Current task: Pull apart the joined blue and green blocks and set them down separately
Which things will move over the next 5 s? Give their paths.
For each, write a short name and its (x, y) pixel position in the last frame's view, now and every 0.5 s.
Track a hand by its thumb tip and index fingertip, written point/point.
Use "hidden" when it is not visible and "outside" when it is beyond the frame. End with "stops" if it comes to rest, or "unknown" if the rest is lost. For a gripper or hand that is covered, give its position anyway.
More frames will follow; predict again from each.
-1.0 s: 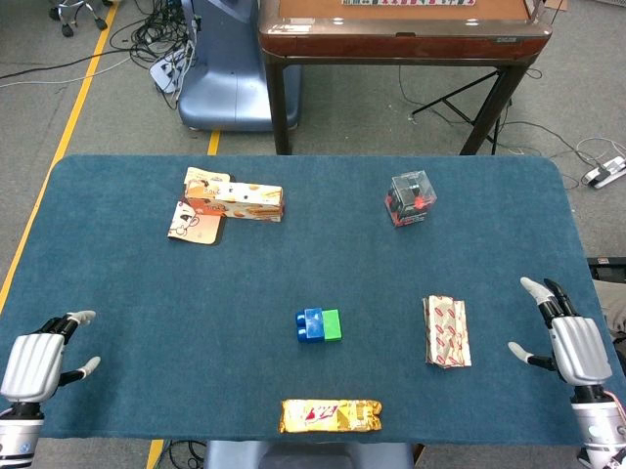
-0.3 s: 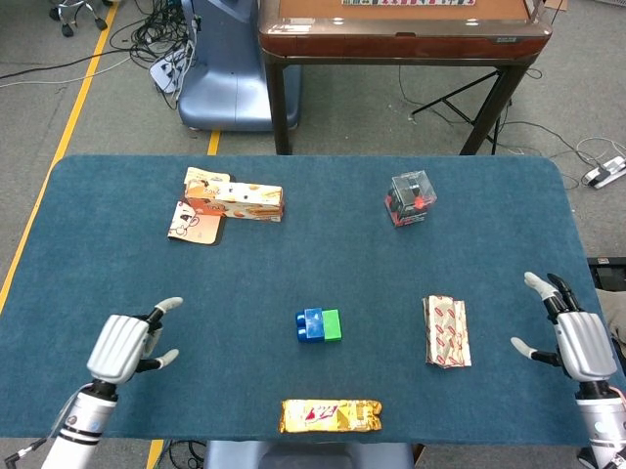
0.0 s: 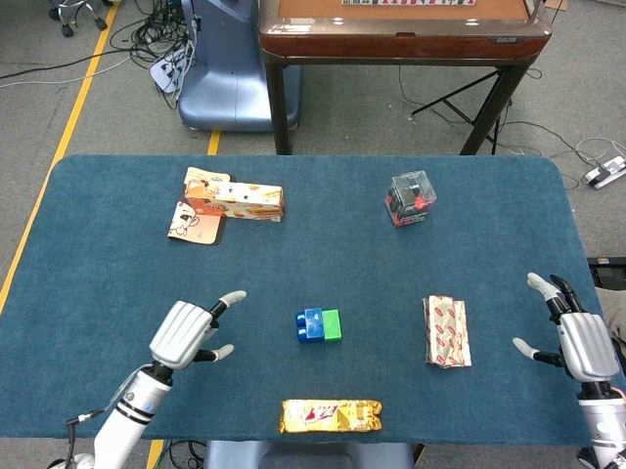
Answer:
blue block: (310, 325) (310, 325) (310, 325) (310, 325) (309, 317) (309, 315) (308, 316) (309, 317) (301, 307) (295, 293) (290, 280)
green block: (332, 325) (332, 325) (332, 325) (332, 325) (328, 325) (328, 324) (328, 325) (329, 325) (324, 311) (320, 291) (316, 277)
left robot hand: (233, 347)/(245, 294) (289, 353)/(310, 294) (311, 349)/(332, 291) (313, 344)/(332, 288) (304, 332)/(320, 280) (305, 332)/(321, 289) (304, 333)/(317, 296) (305, 335)/(315, 298) (301, 325)/(305, 288) (299, 311)/(296, 274) (295, 300)/(288, 262)
right robot hand: (515, 339)/(529, 275) (518, 340)/(534, 276) (518, 340)/(534, 276) (518, 341)/(533, 277) (516, 341)/(531, 278) (514, 342)/(529, 278) (511, 341)/(525, 279) (509, 340)/(521, 279) (491, 328)/(500, 269) (448, 309)/(450, 253) (392, 290)/(387, 231)

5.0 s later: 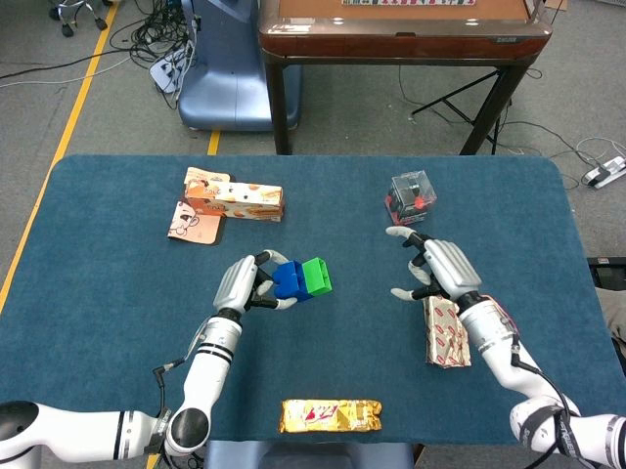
blue block: (290, 280) (288, 276) (287, 277) (288, 278) (288, 280) (286, 282) (282, 284) (268, 294) (263, 303) stops
green block: (316, 277) (315, 271) (314, 271) (315, 273) (315, 277) (314, 278) (317, 278) (345, 287) (371, 310) (389, 343) (389, 343)
left robot hand: (295, 300)/(288, 262) (294, 294)/(287, 257) (294, 295)/(286, 257) (295, 297)/(288, 259) (294, 300)/(288, 262) (293, 302)/(287, 264) (286, 303)/(279, 266) (269, 312)/(262, 267) (247, 322)/(239, 259) (190, 316)/(177, 251) (105, 327)/(85, 261)
right robot hand: (392, 290)/(387, 231) (346, 294)/(340, 229) (337, 288)/(335, 225) (327, 292)/(323, 236) (318, 294)/(312, 256) (315, 296)/(311, 260) (321, 296)/(318, 260) (349, 301)/(342, 255) (379, 307)/(365, 241) (437, 298)/(427, 228) (505, 314)/(506, 243)

